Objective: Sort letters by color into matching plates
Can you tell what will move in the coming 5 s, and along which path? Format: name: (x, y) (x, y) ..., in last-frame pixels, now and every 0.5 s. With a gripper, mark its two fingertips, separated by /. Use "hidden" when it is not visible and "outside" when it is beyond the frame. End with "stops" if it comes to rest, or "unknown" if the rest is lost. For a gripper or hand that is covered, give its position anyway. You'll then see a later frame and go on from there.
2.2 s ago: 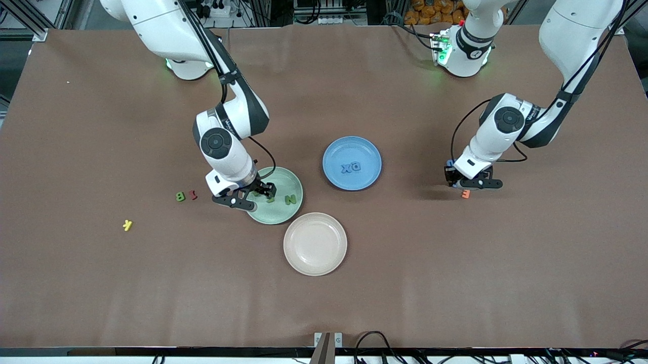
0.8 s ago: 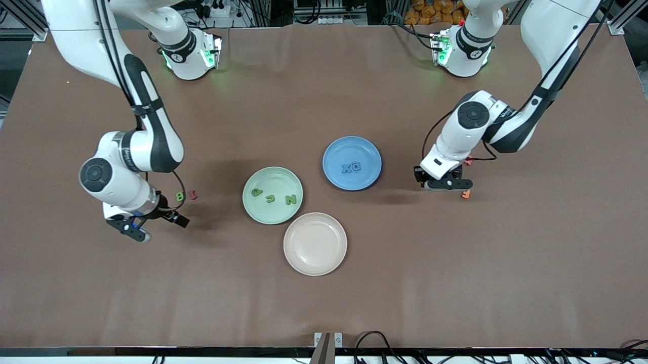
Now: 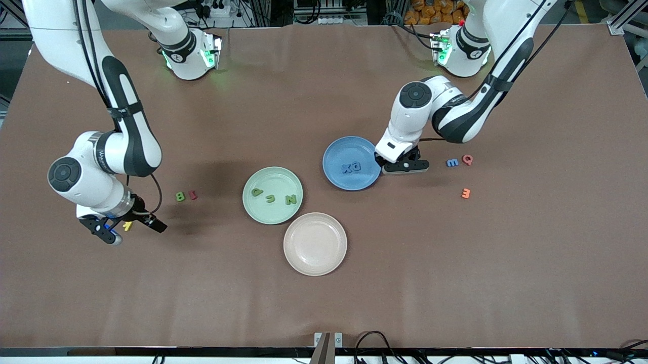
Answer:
robot's left gripper: (387, 170)/(397, 169) (375, 166)/(384, 165) (366, 163)/(375, 162) (358, 160)/(367, 159) (357, 161)/(366, 159) (352, 164)/(370, 161) (357, 168)/(383, 163) (375, 176)/(401, 171) (398, 179)/(426, 175) (417, 177)/(446, 175) (420, 177)/(448, 175)
robot's right gripper: (144, 213)/(164, 228) (146, 208)/(164, 225) (151, 205)/(160, 228) (160, 202)/(163, 227) (168, 195)/(171, 219) (173, 188)/(177, 212) (173, 187)/(178, 210) (174, 187)/(178, 210) (176, 188)/(180, 209) (180, 190)/(183, 207) (181, 194)/(183, 206)

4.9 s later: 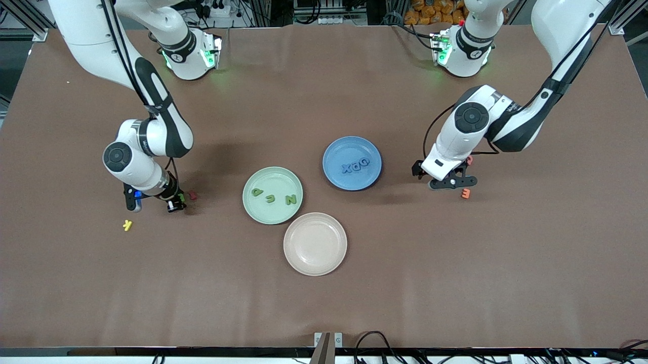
robot's left gripper: (420, 177)/(447, 175) (421, 178)/(448, 175) (421, 177)/(448, 175) (425, 178)/(452, 175) (430, 177)/(455, 175) (434, 177)/(459, 176) (439, 174)/(463, 172) (437, 171)/(462, 170) (436, 168)/(459, 167) (438, 167)/(457, 166) (439, 163)/(458, 162)
robot's right gripper: (181, 194)/(183, 206) (181, 196)/(183, 205) (181, 196)/(183, 205) (177, 196)/(182, 203) (173, 198)/(178, 205) (184, 197)/(192, 203) (208, 194)/(216, 198) (229, 186)/(238, 190) (250, 187)/(260, 189) (259, 188)/(272, 190) (247, 188)/(273, 194)

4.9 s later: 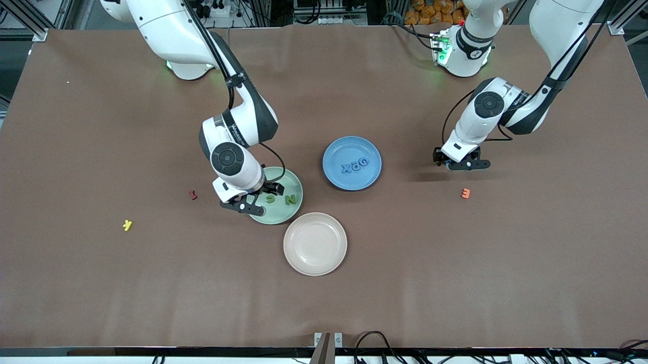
blue letter E: (449, 164) (445, 165) (441, 165) (434, 166) (394, 160) (367, 159) (356, 169) (350, 178) stops
robot's left gripper: (439, 164)/(458, 163) (443, 164)/(454, 163) (443, 164)/(454, 163) (425, 167)/(436, 166) (386, 163)/(397, 162) (355, 156)/(366, 155) (346, 160)/(368, 157) (363, 165)/(390, 162) (411, 173)/(442, 172) (470, 160)/(505, 162) (507, 148)/(545, 150)
robot's right gripper: (250, 187)/(276, 192) (214, 205)/(241, 207) (164, 219)/(192, 219) (130, 222)/(159, 224) (110, 222)/(140, 225) (92, 204)/(125, 207) (75, 171)/(110, 174) (51, 150)/(89, 155) (44, 133)/(81, 144) (41, 139)/(78, 150) (38, 143)/(75, 154)

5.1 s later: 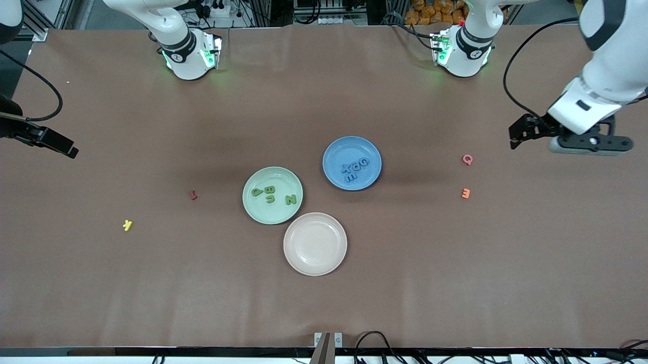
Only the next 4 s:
robot's left gripper: (513, 147)/(551, 149) (544, 137)/(587, 138) (557, 134)/(603, 134) (543, 137)/(587, 139) (531, 130)/(574, 132) (535, 124)/(577, 126) (534, 119)/(577, 121) stops
robot's right gripper: (38, 143)/(75, 154) (40, 146)/(77, 156) (41, 148)/(78, 158) (50, 151)/(88, 159) (53, 155)/(92, 158) stops

